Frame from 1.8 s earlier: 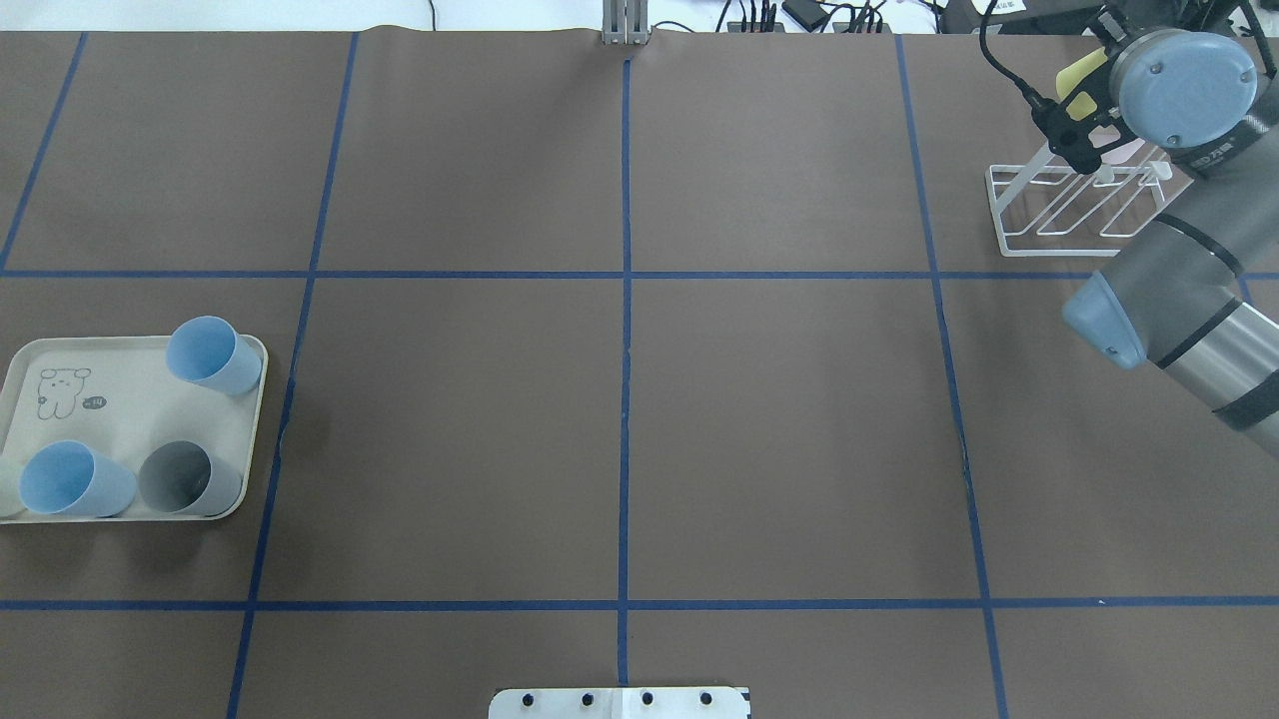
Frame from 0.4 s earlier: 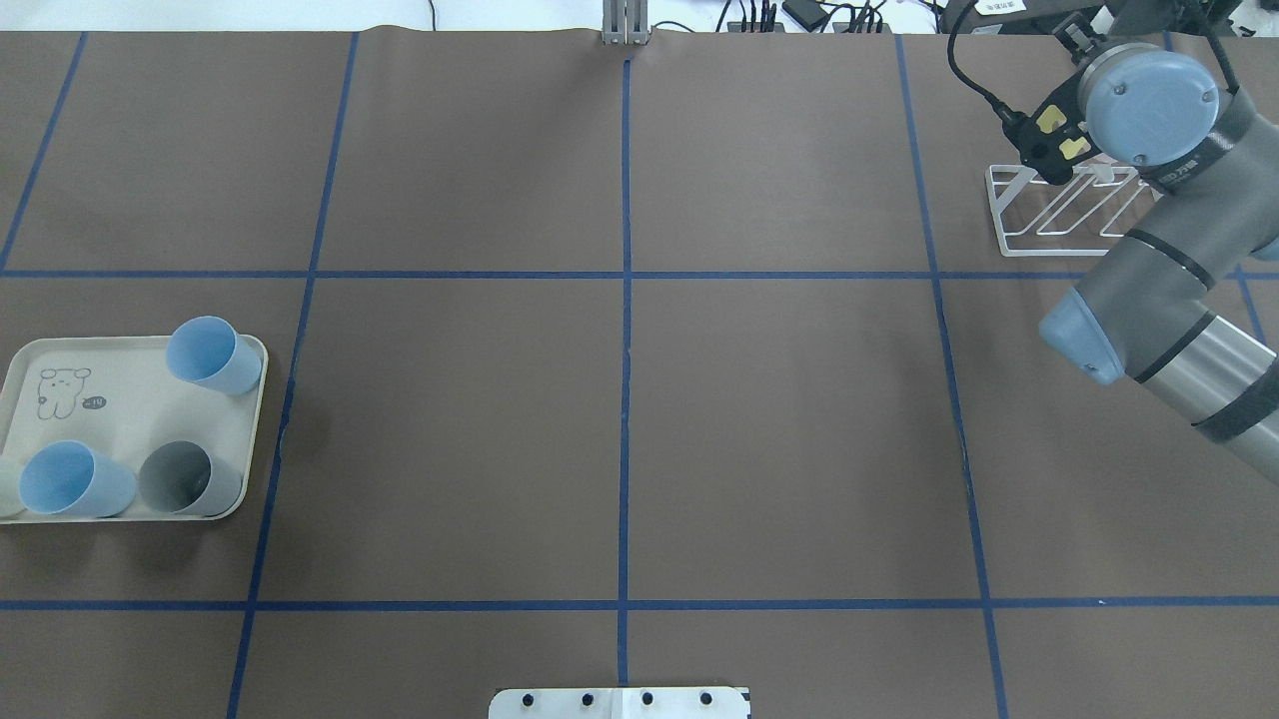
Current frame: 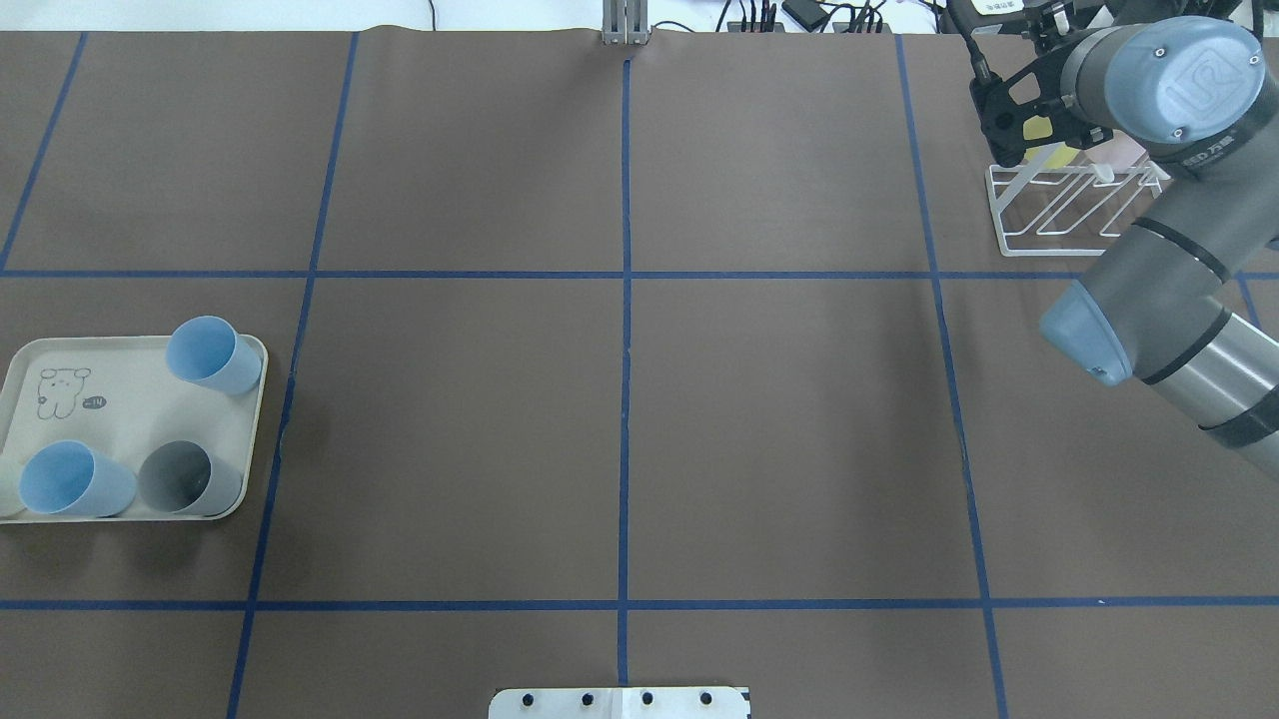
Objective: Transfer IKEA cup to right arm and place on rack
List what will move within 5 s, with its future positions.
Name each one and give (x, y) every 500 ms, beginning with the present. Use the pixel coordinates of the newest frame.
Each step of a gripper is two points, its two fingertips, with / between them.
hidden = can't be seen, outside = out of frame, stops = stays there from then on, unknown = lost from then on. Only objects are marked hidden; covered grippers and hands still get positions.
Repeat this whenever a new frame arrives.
light blue cup: (214, 355) (214, 355) (214, 355) (214, 355) (214, 355) (214, 355) (214, 355) (227, 346) (242, 334) (257, 323) (354, 337)
robot's left gripper: outside outside outside/(17, 275) (78, 305)/(147, 315) (125, 317)/(189, 322) (161, 329)/(192, 332) (172, 335)/(190, 336) (176, 339)/(187, 339) (170, 334)/(172, 334) (194, 308)/(196, 308) (311, 285)/(312, 285)
robot's right gripper: (1050, 109)/(1029, 38) (913, 195)/(940, 111) (737, 302)/(777, 230) (664, 373)/(704, 302) (655, 393)/(690, 316) (655, 396)/(690, 318) (656, 396)/(691, 317) (655, 396)/(690, 317) (652, 402)/(686, 322) (635, 424)/(666, 344) (618, 453)/(644, 365)

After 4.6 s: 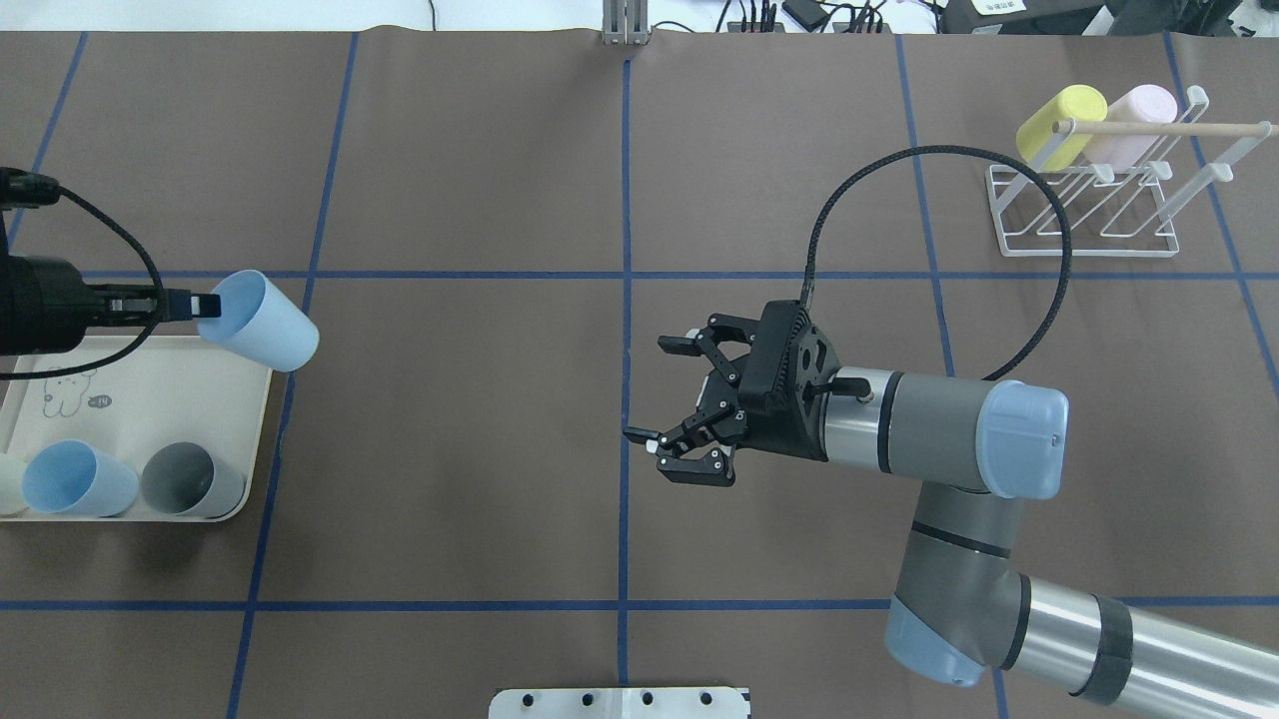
light blue cup: (260, 322) (372, 340) (484, 358) (554, 377) (566, 387) (575, 392) (578, 389) (586, 373) (597, 349) (712, 230) (885, 131)
robot's left gripper: (210, 306)/(212, 306) (327, 286)/(328, 285) (445, 330)/(447, 329) (505, 365)/(506, 365) (522, 384)/(524, 383) (527, 390)/(529, 389) (527, 392)/(529, 391) (526, 396)/(540, 391) (464, 379)/(520, 359) (285, 327)/(348, 325) outside/(58, 293)
robot's right gripper: (629, 429)/(661, 347) (618, 456)/(643, 368) (605, 461)/(628, 370) (595, 460)/(619, 367) (591, 457)/(616, 363) (590, 453)/(614, 361) (586, 441)/(606, 365) (588, 430)/(607, 362) (611, 388)/(632, 323) (716, 269)/(743, 212) (909, 160)/(937, 100)

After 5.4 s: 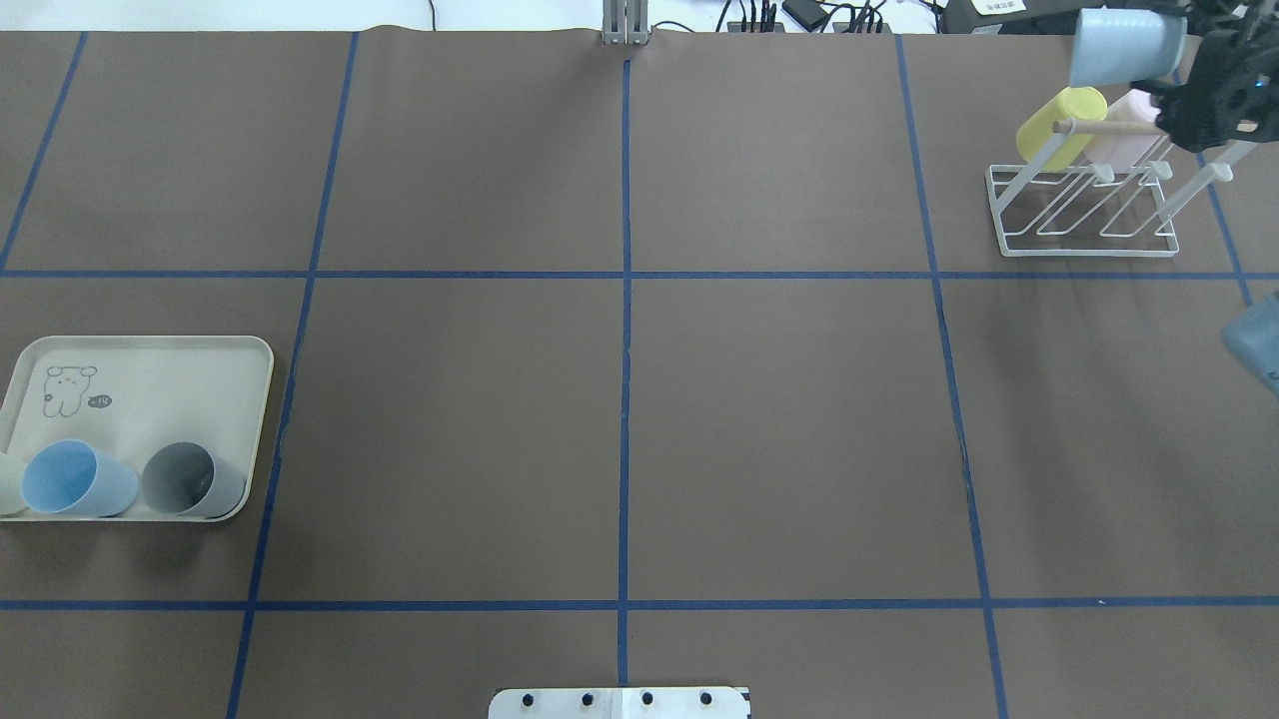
light blue cup: (1125, 46) (1242, 21) (1266, 16) (1257, 46) (1242, 66) (1230, 79) (1223, 85) (1219, 88) (1215, 90) (1198, 104) (1180, 118)
robot's right gripper: (1136, 76)/(1156, 9) outside outside outside/(1276, 0) outside/(1252, 25) outside/(1244, 39) (1271, 80)/(1233, 46) (1266, 81)/(1228, 48) (1268, 80)/(1230, 46) (1269, 84)/(1227, 47) (1266, 80)/(1218, 38)

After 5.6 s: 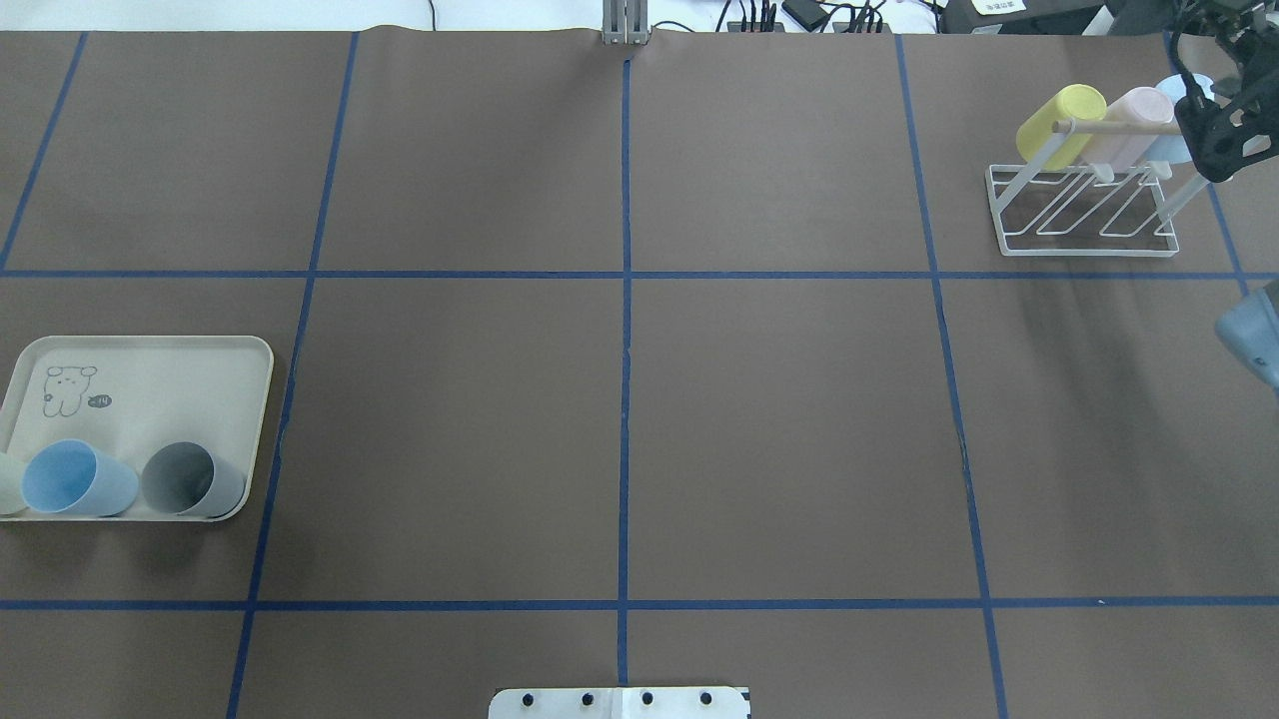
cream white cup: (0, 483) (0, 483) (0, 483) (0, 483) (0, 483) (0, 483) (0, 483) (0, 483) (0, 478) (0, 451) (0, 398)
robot's right gripper: (1217, 79)/(1192, 11) (1164, 132)/(1195, 39) (1119, 171)/(1174, 87) (1069, 239)/(1110, 168) (1056, 253)/(1095, 185) (1055, 259)/(1093, 191) (1054, 262)/(1092, 194) (1054, 263)/(1091, 194) (1053, 262)/(1091, 194) (1044, 259)/(1080, 190) (981, 274)/(1010, 202)

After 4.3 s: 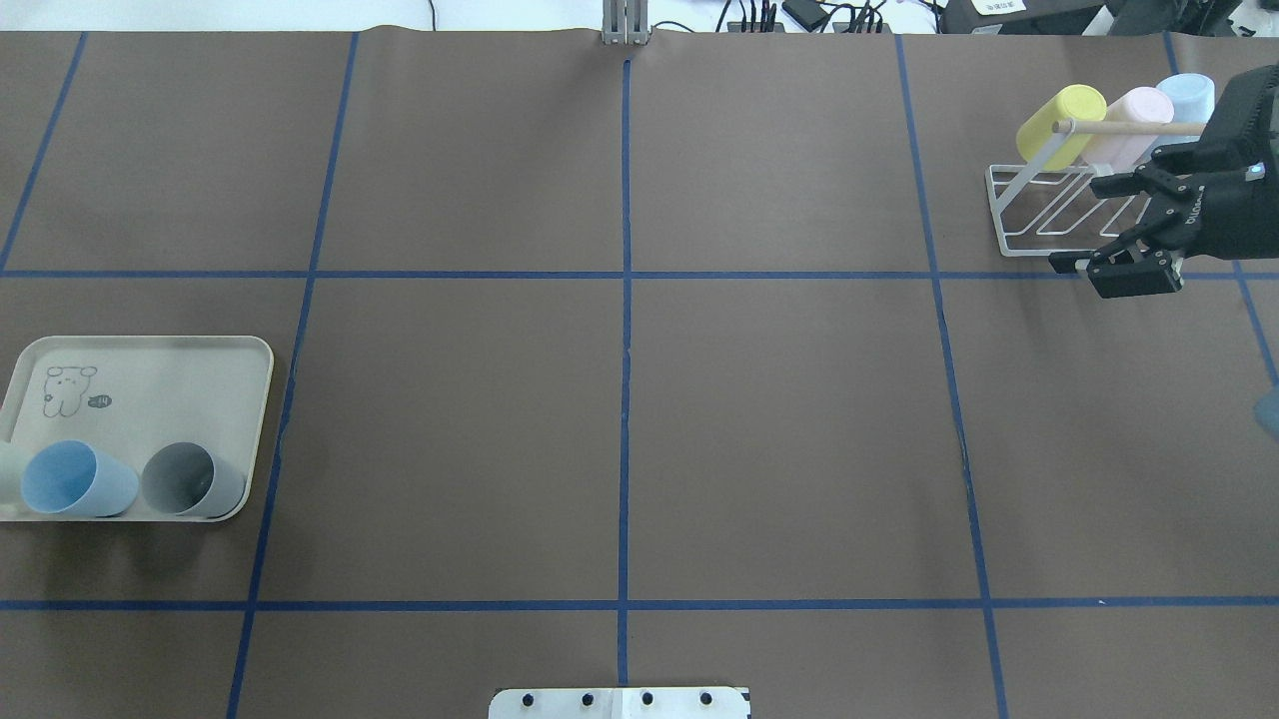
cream white cup: (0, 471) (0, 419) (17, 326) (134, 233) (396, 269) (527, 300) (617, 324) (634, 331) (649, 342) stops
robot's left gripper: outside outside outside (63, 216)/(64, 216) (328, 253)/(329, 252) (496, 299)/(497, 299) (556, 320)/(557, 319) (576, 328)/(578, 328) (592, 343)/(593, 343) stops
robot's right gripper: (1050, 260)/(1088, 191) (1010, 262)/(1044, 191) (939, 298)/(960, 222) (825, 333)/(842, 253) (719, 379)/(737, 293) (690, 398)/(708, 309) (668, 406)/(685, 314) (661, 405)/(678, 312) (653, 402)/(670, 308) (651, 399)/(668, 309) (659, 390)/(671, 321)

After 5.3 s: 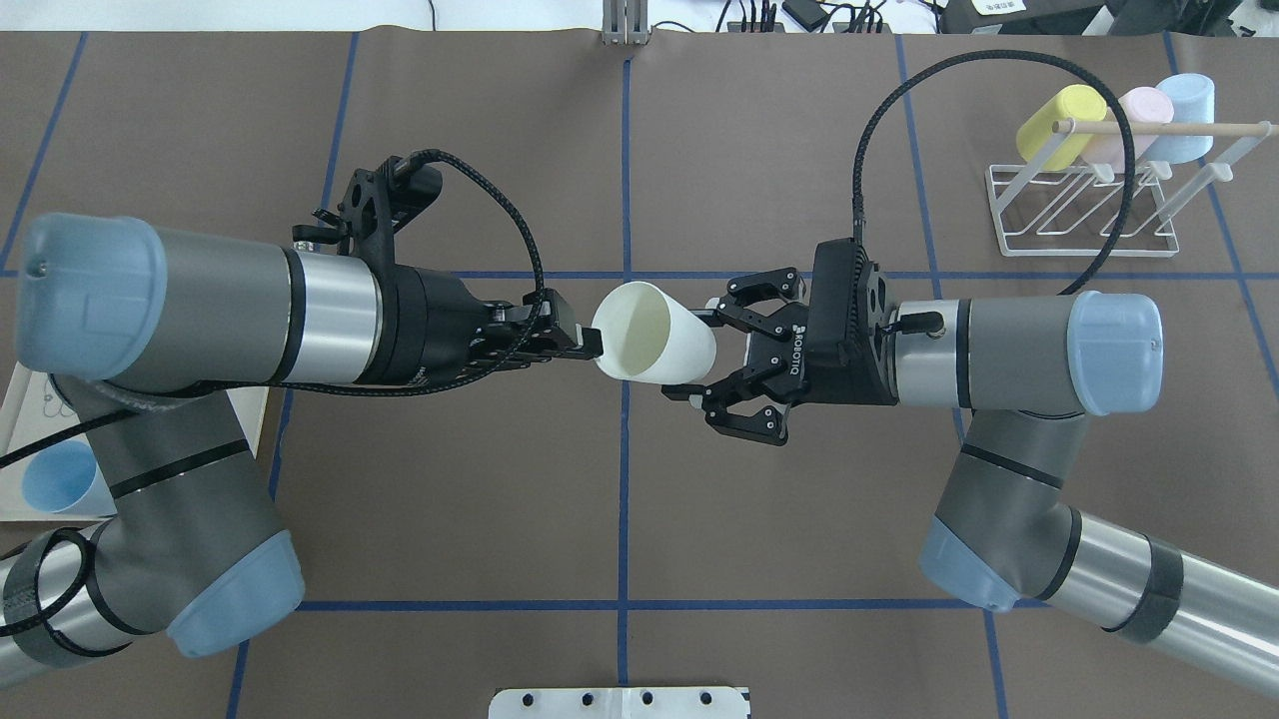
cream white cup: (653, 336) (657, 327) (734, 226) (854, 135) (1057, 79) (1177, 79) (1245, 110) (1230, 125) (1216, 140) (1202, 154) (1193, 158)
robot's left gripper: (591, 343)/(599, 340) (550, 323)/(608, 297) (447, 311)/(522, 295) (213, 272)/(297, 287) outside/(66, 240) outside outside outside stops
robot's right gripper: (666, 389)/(678, 323) (669, 382)/(682, 317) (739, 282)/(759, 225) (870, 185)/(890, 127) (1096, 108)/(1109, 42) (1261, 77)/(1256, 14) outside outside/(1256, 72) outside/(1245, 83) (1277, 127)/(1237, 88) (1271, 131)/(1229, 93)

